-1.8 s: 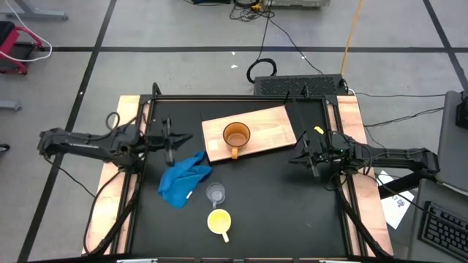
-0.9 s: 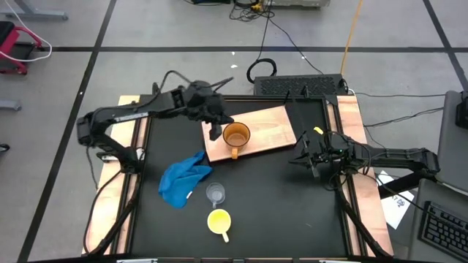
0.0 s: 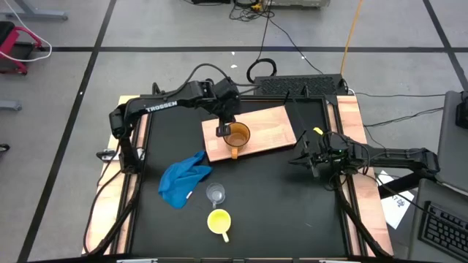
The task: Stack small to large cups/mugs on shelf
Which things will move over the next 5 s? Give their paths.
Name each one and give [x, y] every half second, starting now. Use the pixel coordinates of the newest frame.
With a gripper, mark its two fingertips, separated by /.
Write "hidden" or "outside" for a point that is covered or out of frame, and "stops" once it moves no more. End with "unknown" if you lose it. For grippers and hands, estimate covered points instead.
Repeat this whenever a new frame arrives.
left gripper: [224, 121]/[230, 130] [223, 124]/[233, 129] [224, 127]/[232, 132] [224, 128]/[232, 134] stops

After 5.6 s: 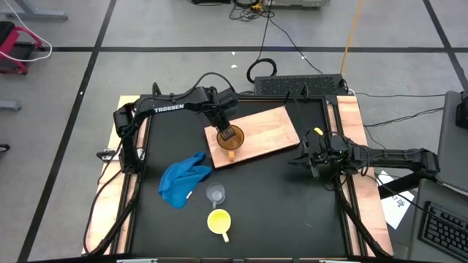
left gripper: [223, 134]/[225, 136] [222, 134]/[227, 137] [219, 131]/[229, 136] [219, 129]/[229, 135] [214, 124]/[224, 124] [207, 123]/[217, 118] [202, 137]/[206, 136] [198, 148]/[199, 150] [196, 151]/[196, 153] stops
right gripper: [287, 161]/[287, 163] [287, 161]/[287, 163] [287, 161]/[287, 163] [287, 161]/[287, 163] [287, 161]/[287, 163] [287, 161]/[287, 163] [287, 161]/[287, 163] [287, 162]/[287, 163] [287, 162]/[287, 164] [284, 162]/[285, 165] [277, 163]/[279, 168]

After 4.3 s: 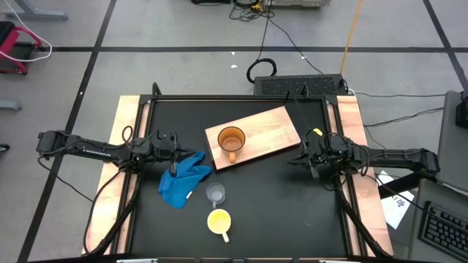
right gripper: [287, 162]/[287, 164] [280, 163]/[281, 167] [273, 163]/[276, 170] [262, 169]/[265, 178] [247, 187]/[252, 195] [236, 202]/[242, 210] [226, 210]/[233, 218] [219, 213]/[225, 221] [219, 213]/[224, 220] [223, 214]/[230, 219] [226, 215]/[234, 219]

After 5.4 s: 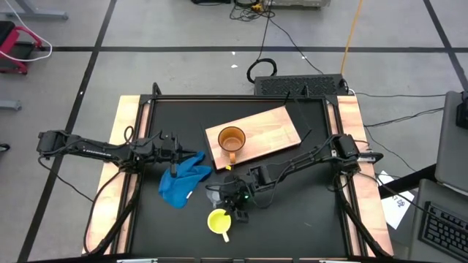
yellow mug: [219, 223] [220, 224] [220, 226] [228, 229] [236, 213] [239, 210] [241, 211] [242, 214] [243, 218] stops
right gripper: [224, 215]/[233, 221] [224, 217]/[232, 222] [224, 219]/[232, 224] [226, 219]/[229, 221] [236, 205]/[239, 207] [241, 203]/[244, 205] [244, 204]/[247, 206] [244, 208]/[248, 210] [243, 213]/[250, 214] [244, 212]/[250, 216] [247, 207]/[252, 213]

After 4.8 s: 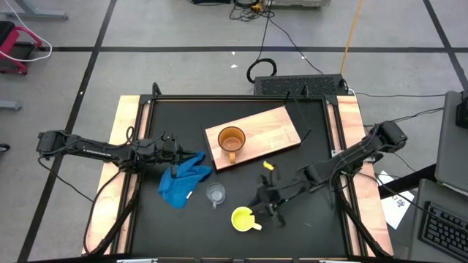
yellow mug: [244, 220] [244, 220] [244, 220] [244, 220] [244, 220] [244, 219] [246, 219] [245, 218] [246, 193] [248, 184] [249, 181]
right gripper: [246, 206]/[249, 214] [246, 207]/[249, 214] [243, 205]/[246, 214] [243, 201]/[247, 210] [244, 207]/[250, 214] [244, 210]/[250, 215] [245, 212]/[249, 215] [245, 210]/[247, 211] [246, 184]/[249, 186] [248, 176]/[251, 178] [250, 174]/[253, 175]

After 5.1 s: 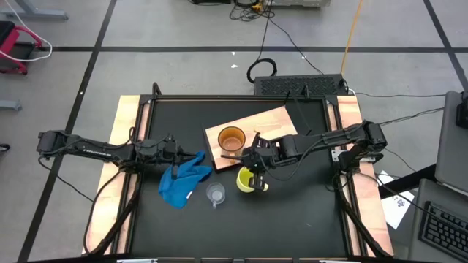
yellow mug: [249, 180] [253, 170] [258, 163] [264, 155] [268, 148] [265, 143] [261, 138] [260, 136] [261, 136] [259, 136] [257, 136]
right gripper: [250, 173]/[253, 175] [255, 162]/[258, 164] [261, 155]/[264, 156] [267, 146]/[270, 148] [271, 139]/[274, 141] [268, 134]/[271, 137] [264, 130]/[267, 132] [263, 129]/[266, 131] [263, 129]/[266, 131] [262, 129]/[265, 131] [260, 129]/[263, 131]

